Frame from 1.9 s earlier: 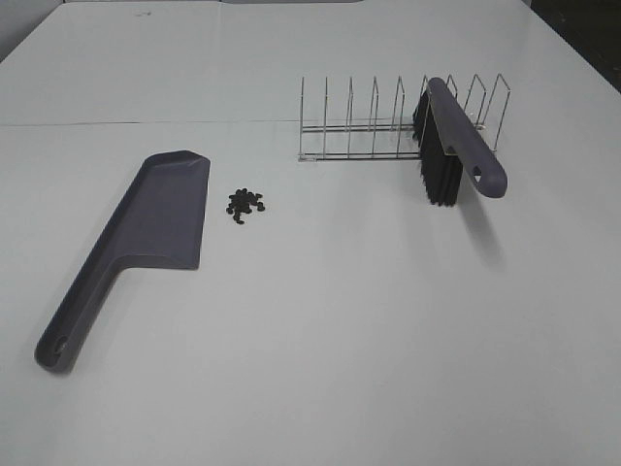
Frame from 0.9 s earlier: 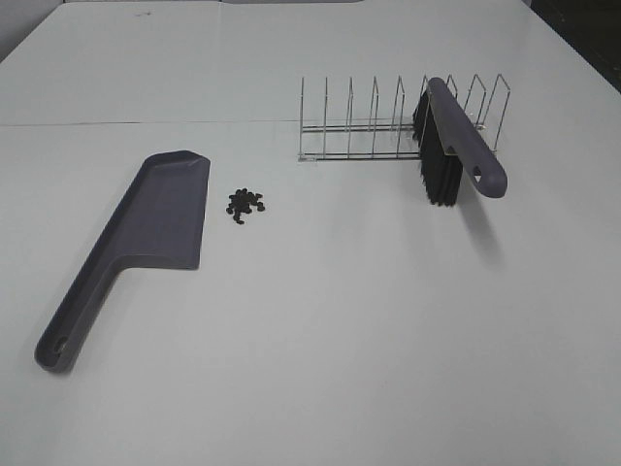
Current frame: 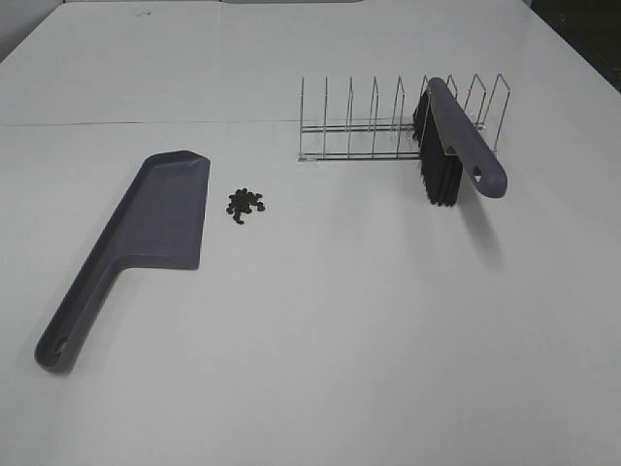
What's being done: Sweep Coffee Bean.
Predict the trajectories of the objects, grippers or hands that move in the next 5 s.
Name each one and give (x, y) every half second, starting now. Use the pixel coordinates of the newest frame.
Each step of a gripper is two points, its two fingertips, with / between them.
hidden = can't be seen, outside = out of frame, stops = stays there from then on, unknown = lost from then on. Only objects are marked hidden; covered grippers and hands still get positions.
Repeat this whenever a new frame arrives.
left gripper: outside outside outside outside outside outside outside (8, 222)/(36, 214) (46, 264)/(112, 257) (60, 286)/(123, 283) (74, 295)/(120, 295)

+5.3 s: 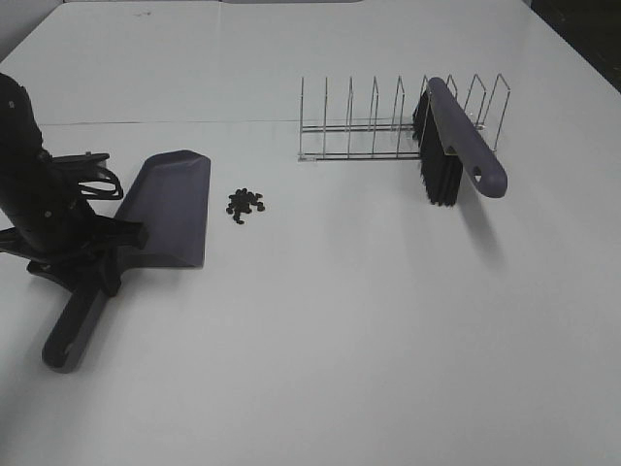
grey-purple dustpan: (140, 243) (123, 237) (114, 211) stops
left gripper: (82, 294)/(113, 295) (64, 288)/(96, 289) (53, 263)/(87, 265) stops
right gripper: outside outside outside outside outside outside outside (448, 65)/(502, 64) (439, 90)/(490, 90) (430, 115)/(477, 115) (427, 129)/(468, 128)

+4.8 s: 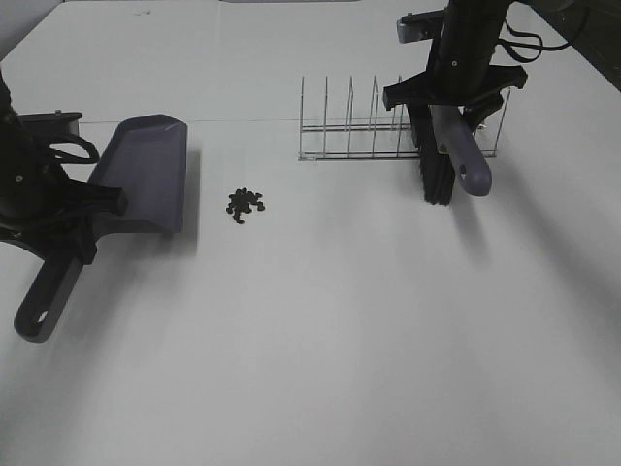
grey-purple dustpan: (115, 210) (115, 210) (115, 210) (115, 210) (115, 210) (115, 210) (117, 223) (126, 243) (131, 252) stops
hand brush with black bristles: (447, 143) (450, 143) (447, 141) (452, 142) (461, 112) (483, 61) (434, 64) (389, 130) (341, 210) (279, 261) (229, 236)
dark coffee beans: (244, 204) (244, 204) (244, 204) (244, 204) (244, 204) (244, 204) (244, 204) (244, 204) (244, 204) hidden (147, 239)
left gripper: (54, 262)/(88, 264) (54, 262)/(88, 264) (54, 262)/(88, 264) (54, 262)/(88, 264) (54, 262)/(88, 264) (54, 263)/(88, 265) (54, 272)/(88, 275) (63, 294)/(97, 298) (69, 306)/(102, 310) stops
right gripper: (425, 130)/(470, 130) (429, 128)/(466, 125) (429, 125)/(462, 122) (433, 123)/(463, 119) (440, 100)/(471, 93) (460, 46)/(488, 36) (401, 50)/(435, 36) (354, 116)/(387, 102) (300, 190)/(331, 178) (233, 237)/(263, 223) (190, 217)/(222, 205)

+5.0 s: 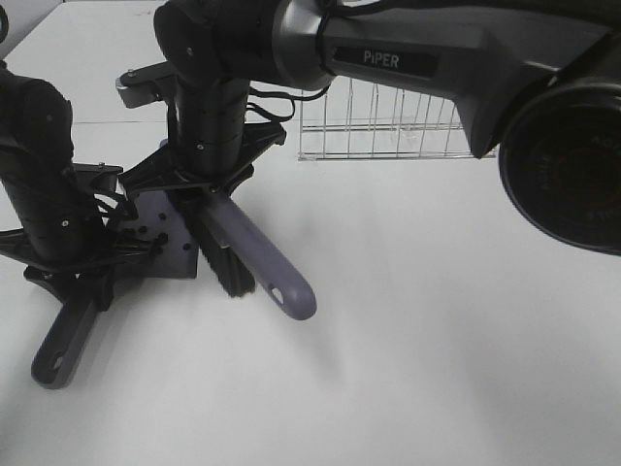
hand brush with black bristles: (229, 236) (333, 154) (443, 107) (485, 112) (494, 162) (485, 171) (481, 165) (474, 152) (465, 143) (461, 132) (451, 137)
right gripper: (190, 217)/(222, 205) (287, 133)/(318, 119) (410, 89)/(440, 75) (453, 95)/(484, 79) (463, 146)/(494, 129) (456, 155)/(487, 140) (454, 151)/(485, 137) (449, 137)/(480, 126) (442, 129)/(473, 119) (440, 118)/(470, 108) (430, 111)/(473, 105)

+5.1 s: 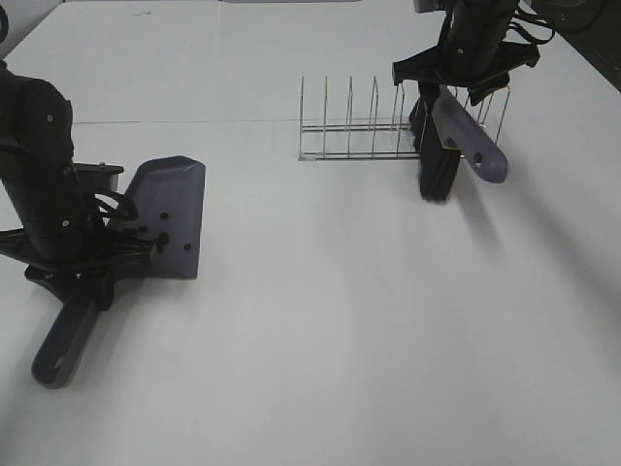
grey-purple dustpan: (132, 252) (132, 252) (167, 229) (193, 216) (197, 226) (200, 237) (202, 243) stops
dark coffee beans: (146, 240) (146, 240) (177, 217) (200, 205) (200, 217) (201, 229) (201, 236) stops
left gripper: (70, 306)/(104, 311) (70, 306)/(104, 311) (107, 285)/(142, 289) (123, 265)/(162, 270) (88, 251)/(141, 260) (54, 237)/(119, 250) (14, 250)/(43, 264) outside outside outside outside
right gripper: (428, 110)/(474, 105) (437, 87)/(506, 78) (501, 106)/(574, 93) (546, 120)/(619, 105) outside outside outside outside outside outside outside

